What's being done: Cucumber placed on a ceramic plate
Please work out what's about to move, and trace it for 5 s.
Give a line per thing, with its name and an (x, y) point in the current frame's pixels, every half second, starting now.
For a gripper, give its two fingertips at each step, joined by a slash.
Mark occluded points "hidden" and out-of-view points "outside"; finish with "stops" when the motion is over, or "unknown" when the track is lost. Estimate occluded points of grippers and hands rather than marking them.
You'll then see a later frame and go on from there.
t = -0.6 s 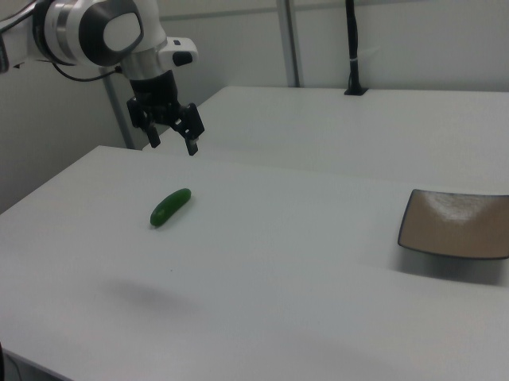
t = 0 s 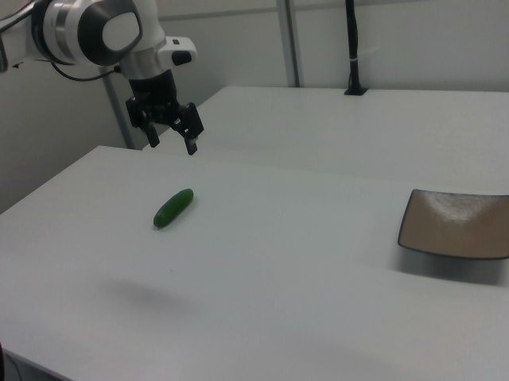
green cucumber: (173, 209) (174, 209) (174, 209) (174, 209) (175, 209) (175, 209) (175, 209) (175, 209) (175, 209) (177, 203) (177, 177)
gripper: (193, 153)/(158, 147) (192, 161)/(158, 155) (191, 163)/(159, 156) (167, 143)/(138, 137) (165, 161)/(139, 154) (177, 188)/(152, 182) (181, 203)/(157, 198) (186, 211)/(162, 207) (183, 216)/(170, 214) (184, 214)/(172, 212) (188, 177)/(176, 174)

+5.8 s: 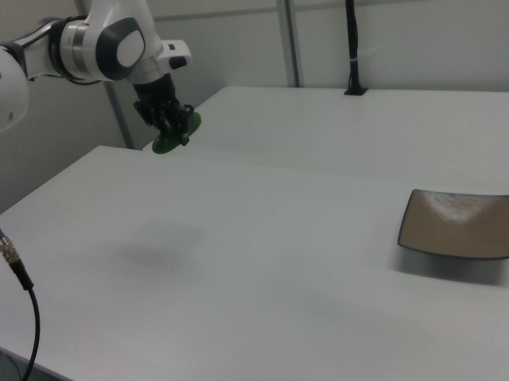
green cucumber: (177, 133) (238, 140) (299, 148) (360, 156) (405, 168) (424, 186) (438, 204) (443, 214) (444, 221) (451, 224) (459, 225)
gripper: (186, 144)/(171, 140) (234, 156)/(216, 154) (304, 172)/(284, 171) (371, 167)/(351, 166) (419, 175)/(399, 177) (455, 203)/(435, 205) (458, 214)/(437, 216) (464, 212)/(429, 216) (466, 191)/(425, 198) (435, 161)/(392, 170) (334, 146)/(287, 144)

